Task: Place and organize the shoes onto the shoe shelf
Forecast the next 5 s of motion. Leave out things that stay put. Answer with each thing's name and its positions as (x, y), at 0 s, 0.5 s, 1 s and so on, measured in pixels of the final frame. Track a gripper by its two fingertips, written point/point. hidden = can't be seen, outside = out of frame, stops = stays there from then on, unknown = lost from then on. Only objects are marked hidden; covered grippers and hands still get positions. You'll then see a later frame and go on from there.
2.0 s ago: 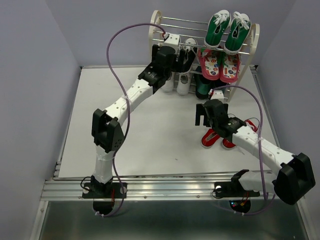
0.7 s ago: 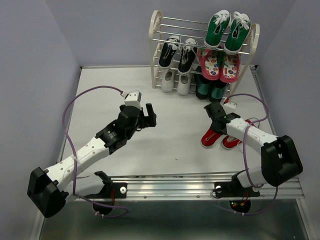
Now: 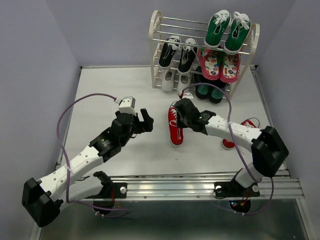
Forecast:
red sneaker with white laces: (175, 124) (164, 120) (164, 120) (164, 120) (165, 120) (165, 120) (164, 119) (163, 114) (162, 98) (166, 58) (168, 29)
robot's left gripper: (136, 120)/(153, 119) (135, 124)/(151, 122) (139, 128)/(155, 127) (152, 129)/(167, 131) (157, 130)/(169, 132) (158, 130)/(165, 132) (162, 131)/(162, 131) (159, 127)/(159, 127) (157, 113)/(157, 113) (162, 79)/(162, 79) (161, 49)/(161, 49)
robot's right gripper: (178, 122)/(179, 122) (165, 118)/(166, 118) (157, 113)/(173, 115) (193, 112)/(210, 117) (201, 117)/(218, 122) (202, 117)/(219, 123) (206, 115)/(224, 121) (209, 117)/(227, 121) (210, 117)/(228, 121) stops

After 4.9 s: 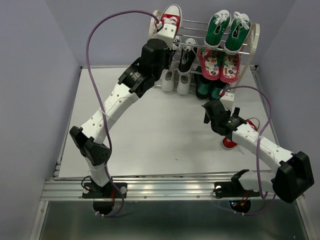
red sneaker with white laces: (168, 31) (169, 21) (169, 15) (169, 14) (168, 15) (168, 15) (166, 24) stops
red sneaker with white laces: (241, 134) (241, 134) (241, 134) (241, 134) (241, 134) (241, 134) (241, 134) (241, 134) (241, 134) (237, 133) (220, 133)
robot's left gripper: (163, 53)/(163, 53) (162, 44)/(162, 44) (163, 35)/(163, 35) (163, 37)/(163, 37) (162, 37)/(162, 37) (162, 36)/(162, 37) (159, 27)/(165, 28) (154, 25)/(173, 30) (151, 33)/(173, 39) (144, 93)/(161, 95) (142, 105)/(158, 106)
robot's right gripper: (212, 117)/(230, 120) (212, 117)/(229, 120) (211, 117)/(229, 120) (211, 117)/(229, 120) (212, 117)/(229, 120) (212, 117)/(229, 120) (212, 117)/(229, 120) (212, 116)/(229, 120) (216, 124)/(233, 131) (222, 133)/(237, 144) (231, 140)/(231, 140)

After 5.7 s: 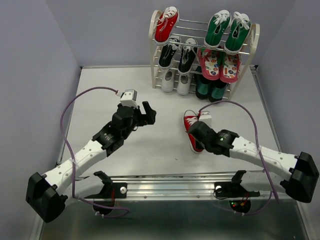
red sneaker with white laces: (194, 131) (178, 116) (167, 100) (175, 56) (186, 34) (197, 15) (194, 16) (192, 18) (191, 20) (185, 28) (185, 29)
robot's left gripper: (139, 112)/(155, 111) (134, 113)/(150, 110) (130, 116)/(146, 112) (127, 115)/(143, 110) (129, 116)/(145, 112) stops
robot's right gripper: (198, 141)/(198, 141) (182, 128)/(183, 128) (172, 113)/(173, 113) (176, 76)/(177, 76) (186, 42)/(186, 42) (190, 36)/(191, 36) (189, 37)/(189, 37) (187, 39)/(187, 39) (187, 32)/(191, 34) (181, 29)/(195, 35) (175, 36)/(194, 41)

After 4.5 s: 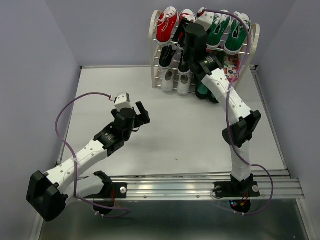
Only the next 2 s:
robot's right gripper: (180, 29)/(195, 35) (175, 37)/(194, 41) (170, 38)/(188, 42) (167, 38)/(185, 42) (194, 58)/(213, 64)

